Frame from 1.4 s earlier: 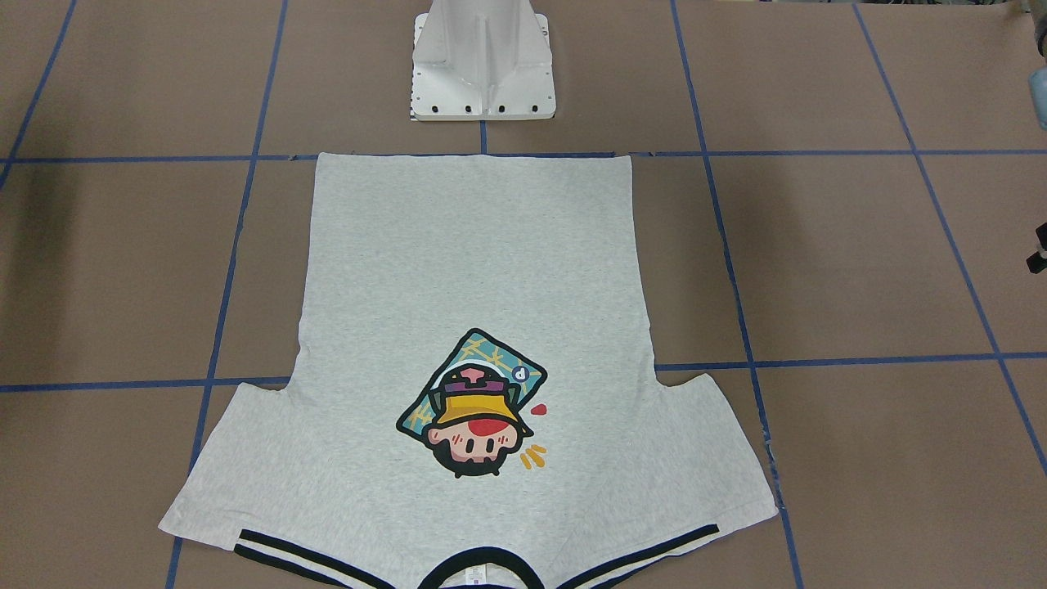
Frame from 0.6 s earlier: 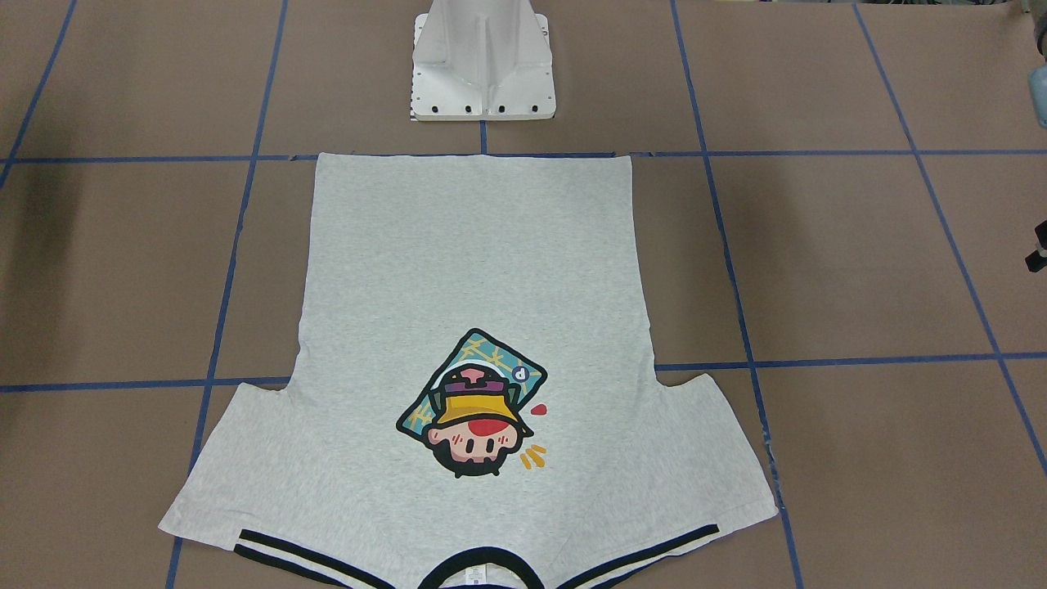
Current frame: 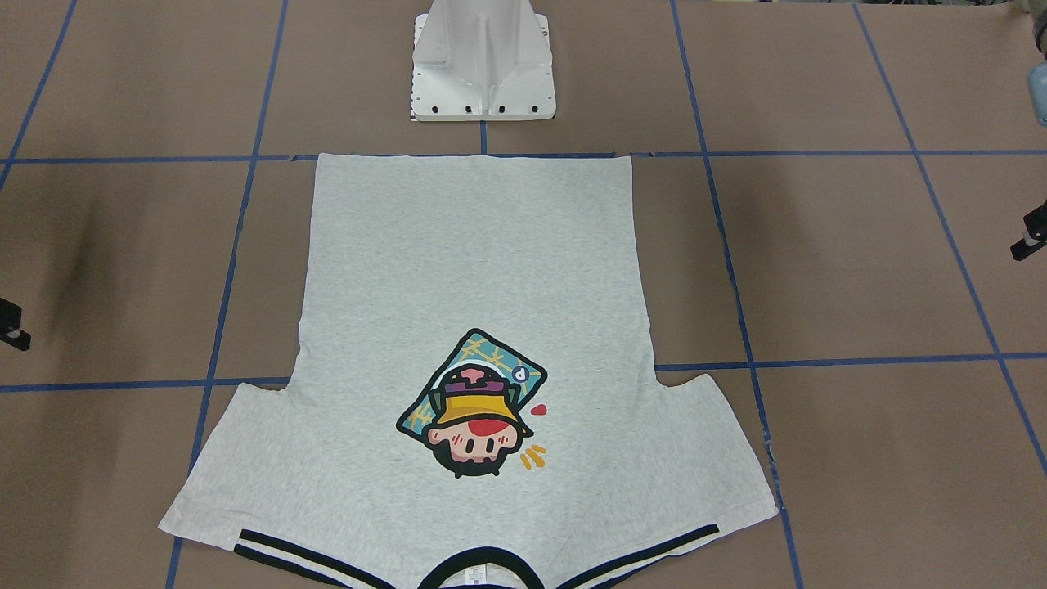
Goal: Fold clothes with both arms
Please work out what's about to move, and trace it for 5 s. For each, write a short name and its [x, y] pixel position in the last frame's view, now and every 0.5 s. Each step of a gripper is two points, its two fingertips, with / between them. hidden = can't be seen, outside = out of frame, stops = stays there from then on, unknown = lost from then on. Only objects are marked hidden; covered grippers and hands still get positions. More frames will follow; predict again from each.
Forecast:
robot's left gripper: outside/[1015, 256] outside/[1012, 252] outside/[1012, 252] outside/[1010, 251] outside/[1010, 251] outside/[1010, 251] outside/[1010, 249] outside/[1008, 248] outside/[1006, 249] [1014, 292]/[953, 268] [887, 353]/[831, 335]
robot's right gripper: [29, 347]/outside [167, 455]/[97, 460] [199, 504]/[137, 501] [199, 516]/[144, 512] [190, 524]/[161, 522] [220, 517]/[220, 517] [309, 492]/[308, 492] [344, 524]/[344, 524] [351, 529]/[350, 529] [365, 507]/[306, 508] [356, 446]/[289, 445]

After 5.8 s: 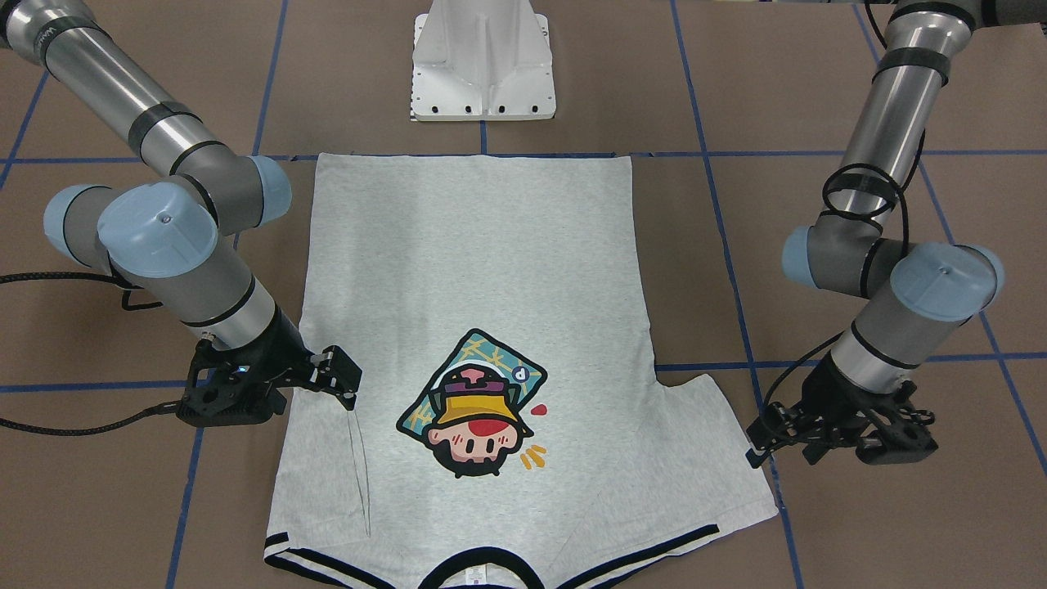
robot's left gripper: [804, 462]/[751, 464] [772, 489]/[724, 493] [774, 496]/[736, 500] [751, 503]/[749, 503] [700, 512]/[699, 512] [583, 467]/[583, 467] [591, 491]/[591, 491] [599, 518]/[598, 518] [577, 502]/[541, 507] [594, 447]/[553, 448] [621, 317]/[583, 306]
robot's right gripper: [351, 404]/[287, 409] [346, 402]/[283, 408] [353, 397]/[290, 403] [359, 394]/[296, 400] [361, 393]/[298, 400] [362, 392]/[300, 398] [363, 392]/[301, 398] [360, 392]/[299, 398] [364, 389]/[302, 395] [357, 327]/[299, 329] [369, 221]/[320, 212]

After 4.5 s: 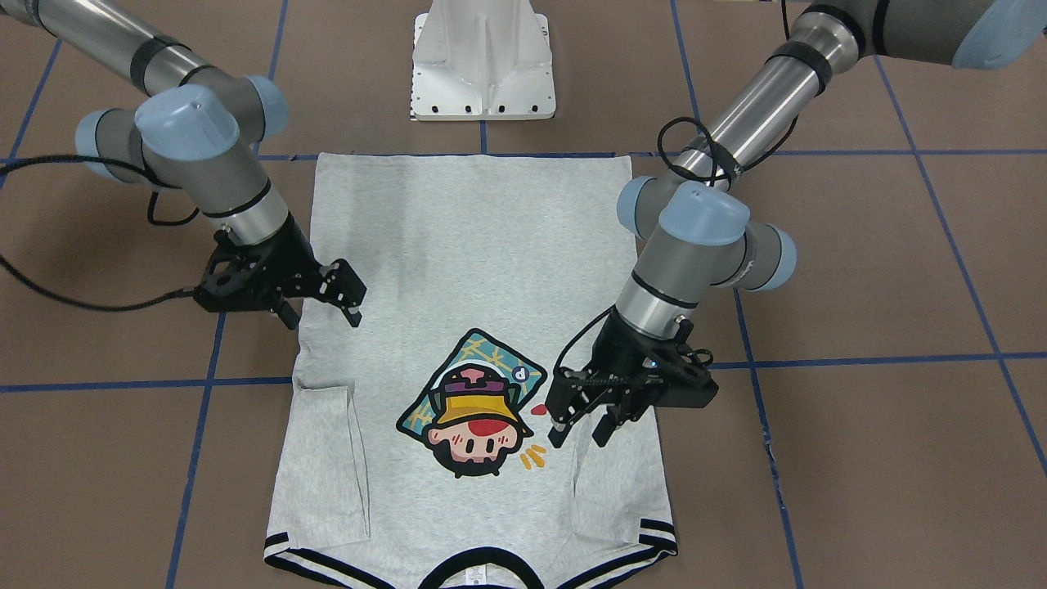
robot's left gripper: [595, 442]/[554, 442] [623, 312]/[584, 302] [635, 287]/[592, 273] [635, 283]/[584, 265] [634, 283]/[583, 265] [634, 283]/[583, 265] [613, 263]/[565, 248] [646, 205]/[602, 200] [655, 172]/[617, 180] [642, 160]/[608, 170] [638, 160]/[609, 169]
robot's right gripper: [357, 322]/[299, 324] [369, 218]/[321, 208] [346, 191]/[311, 171] [345, 174]/[316, 152] [341, 171]/[321, 154] [327, 164]/[325, 162] [330, 152]/[329, 152] [332, 152]/[331, 151] [330, 153]/[330, 153] [326, 158]/[325, 157] [324, 160]/[324, 159]

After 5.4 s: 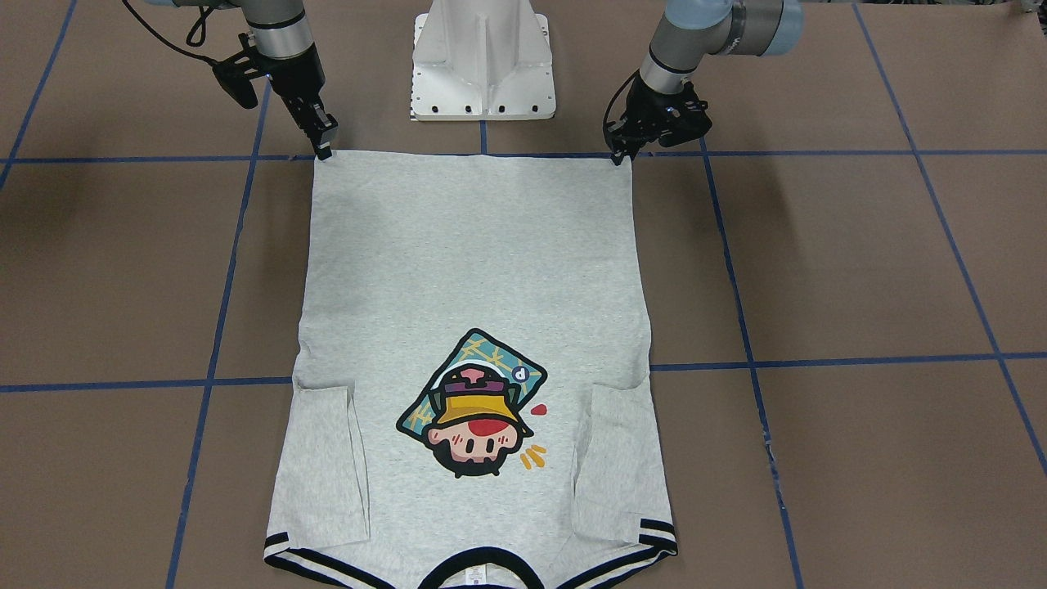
grey T-shirt with cartoon print: [471, 378] [471, 377] [473, 365] [477, 346] [480, 327] [483, 366] [484, 390] stops
robot's left gripper: [627, 160]/[612, 165] [617, 158]/[616, 158] [598, 99]/[598, 99] [598, 54]/[597, 54] [602, 102]/[602, 102] [652, 242]/[651, 242] [673, 344]/[672, 344] [677, 398]/[676, 398] [689, 419]/[688, 419] [695, 417]/[678, 422] [694, 415]/[668, 421]
robot's right gripper: [325, 159]/[324, 158] [324, 159]/[323, 158] [328, 131]/[327, 130] [336, 89]/[335, 88] [308, 131]/[307, 130] [291, 270]/[290, 269] [282, 402]/[281, 401] [294, 444]/[292, 442] [286, 465]/[284, 464] [296, 473]/[289, 468] [306, 434]/[290, 422]

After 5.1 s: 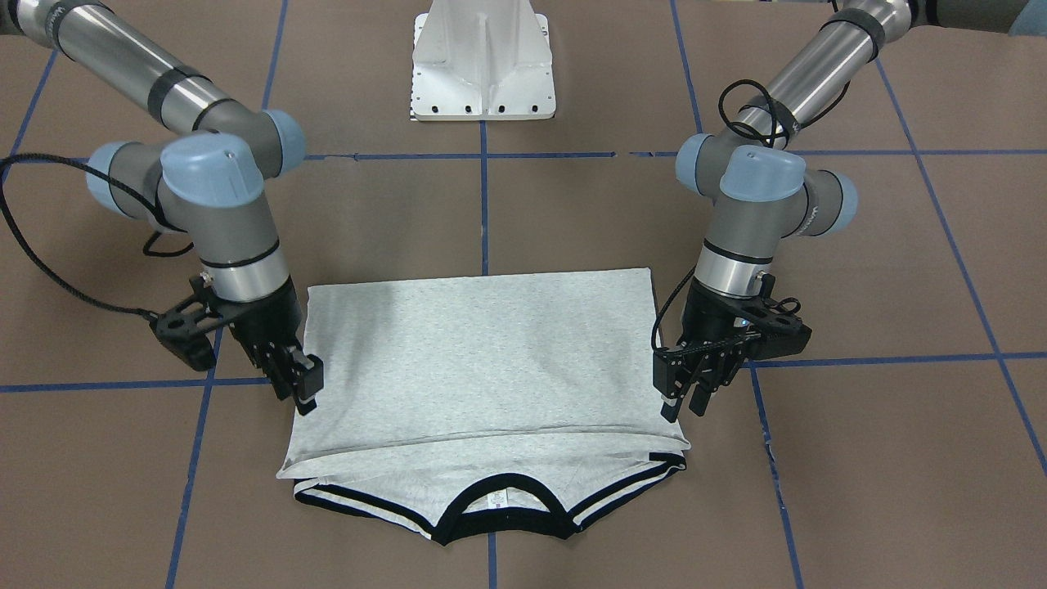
grey T-shirt with cartoon print: [484, 398] [484, 398] [484, 398] [484, 398] [473, 378] [455, 346] [435, 276] [419, 219] stops
robot's left gripper: [694, 415]/[668, 420] [692, 412]/[666, 417] [693, 410]/[667, 415] [695, 410]/[669, 415] [694, 410]/[668, 414] [669, 376]/[644, 378] [637, 302]/[601, 301] [630, 218]/[592, 213] [626, 199]/[591, 205] [593, 209]/[559, 221] [590, 216]/[564, 226]
robot's right gripper: [307, 408]/[290, 396] [313, 315]/[293, 299] [326, 306]/[305, 288] [326, 303]/[309, 290] [317, 294]/[316, 294] [317, 216]/[316, 215] [345, 96]/[344, 96] [365, 52]/[352, 48] [346, 133]/[312, 116] [349, 199]/[313, 177] [349, 208]/[312, 186]

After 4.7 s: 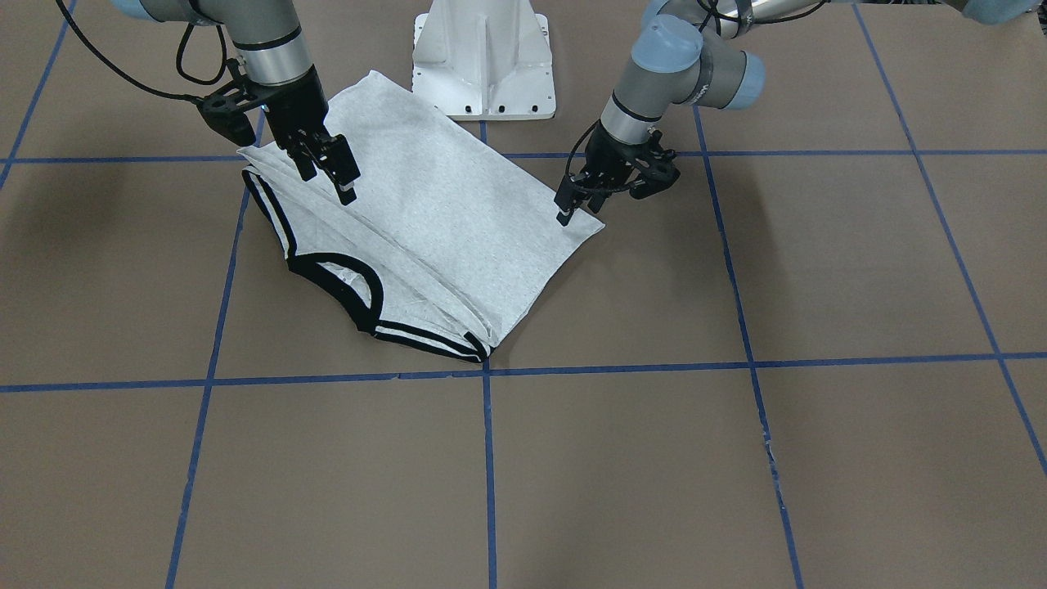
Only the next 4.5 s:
grey T-shirt with cartoon print: [419, 219] [419, 219] [443, 247] [470, 280] [484, 315] [487, 325] stops
robot's left gripper: [591, 212]/[560, 224] [587, 220]/[567, 227] [593, 243]/[592, 244] [634, 336]/[633, 336] [612, 445]/[612, 445] [608, 449]/[593, 456] [631, 428]/[606, 439] [637, 426]/[613, 437] stops
robot's right gripper: [349, 203]/[312, 181] [349, 209]/[312, 187] [348, 212]/[312, 189] [349, 213]/[312, 190] [365, 215]/[329, 196] [399, 212]/[359, 196] [422, 190]/[367, 190] [435, 193]/[382, 201] [437, 195]/[386, 202] [393, 191]/[342, 199]

